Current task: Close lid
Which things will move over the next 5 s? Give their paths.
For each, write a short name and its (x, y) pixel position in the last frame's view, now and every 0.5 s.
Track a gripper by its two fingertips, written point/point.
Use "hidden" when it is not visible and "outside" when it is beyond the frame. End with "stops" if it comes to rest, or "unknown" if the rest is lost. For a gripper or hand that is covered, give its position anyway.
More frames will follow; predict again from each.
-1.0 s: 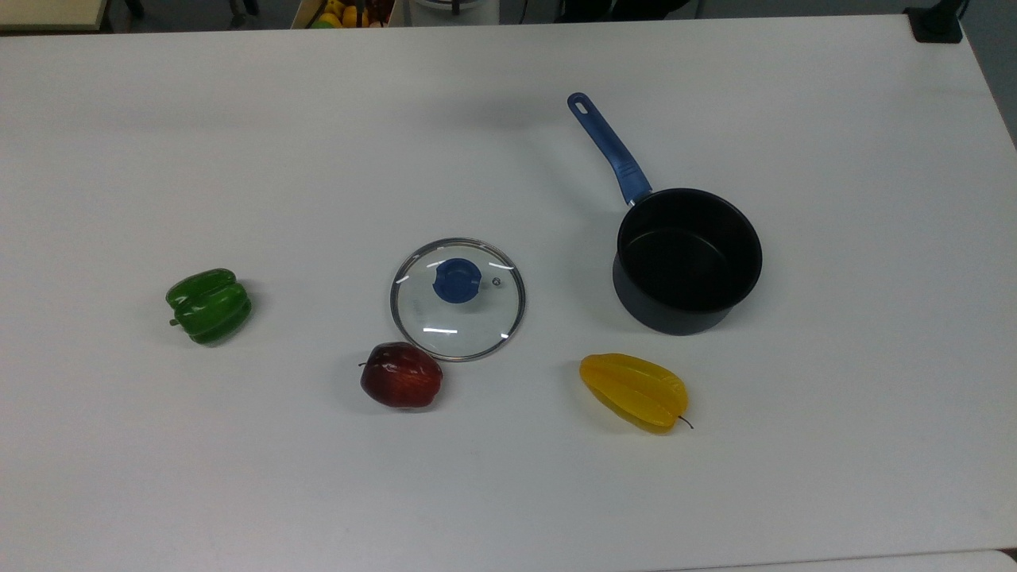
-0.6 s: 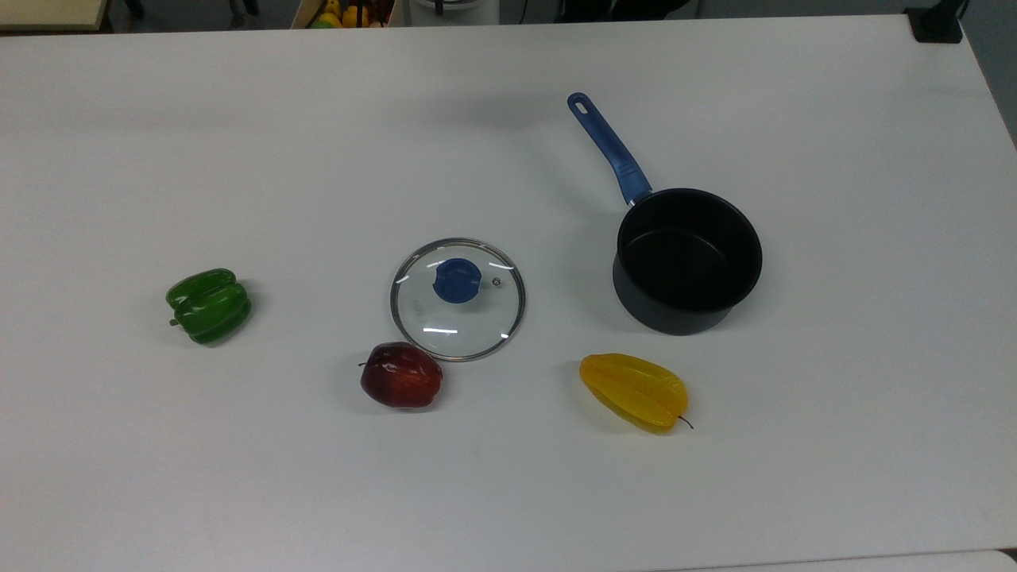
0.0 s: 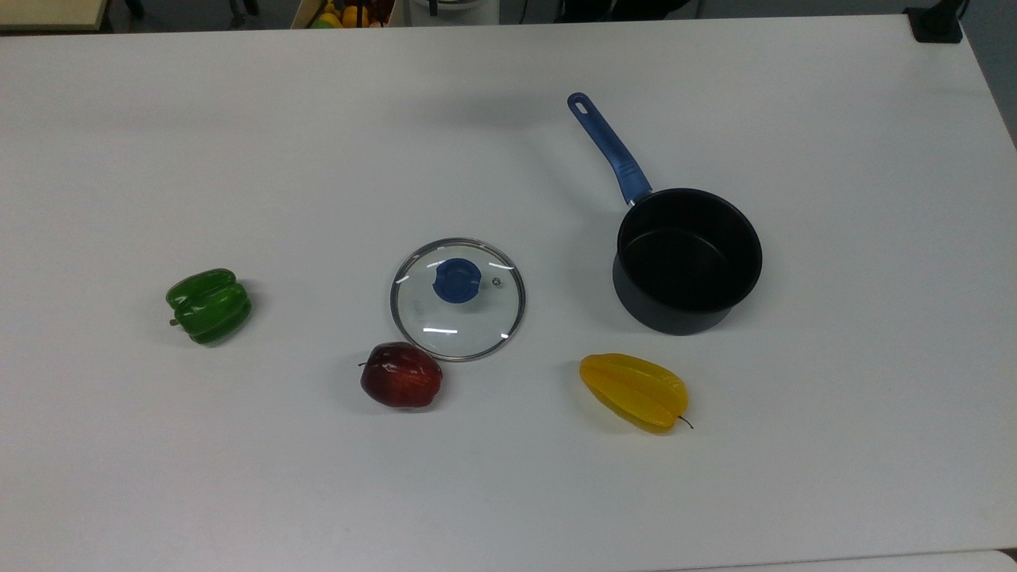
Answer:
glass lid with blue knob: (458, 299) (458, 299) (458, 299) (458, 299) (458, 299) (458, 296) (464, 275) (512, 238) (603, 219) (677, 233) (691, 249)
gripper: (341, 7)/(426, 12) (352, 85)/(434, 97) (371, 214)/(446, 225) (409, 272)/(479, 279) (417, 277)/(480, 283) (426, 280)/(477, 284) (438, 268)/(483, 272) (475, 212)/(524, 218) (581, 194)/(632, 196) (656, 214)/(706, 211) (666, 229)/(713, 225)

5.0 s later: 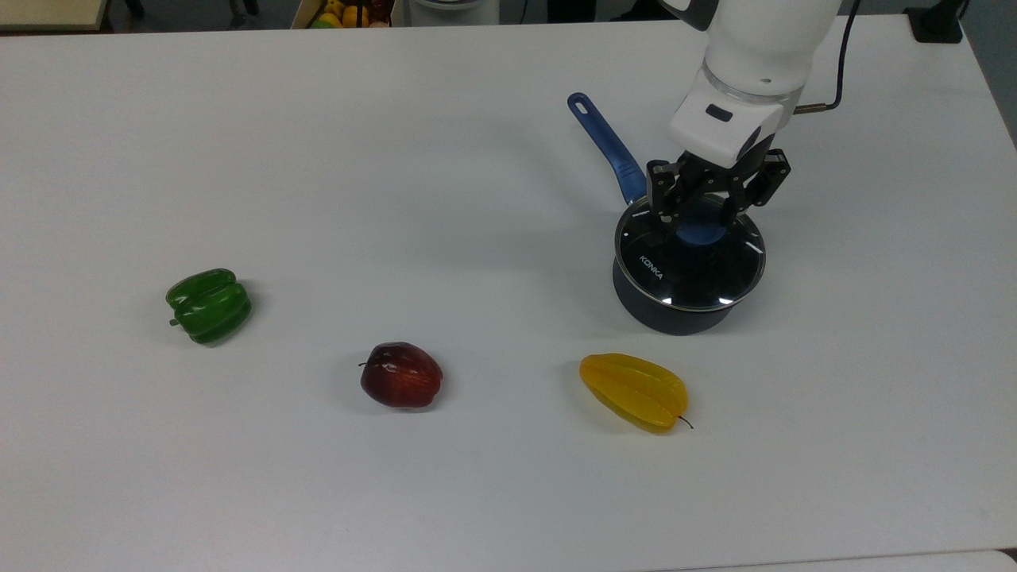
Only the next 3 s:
gripper: (666, 229)/(714, 225) (666, 230)/(713, 226) (671, 231)/(717, 226) (671, 231)/(717, 226) (664, 228)/(723, 222) (646, 216)/(719, 211) (462, 128)/(543, 133)

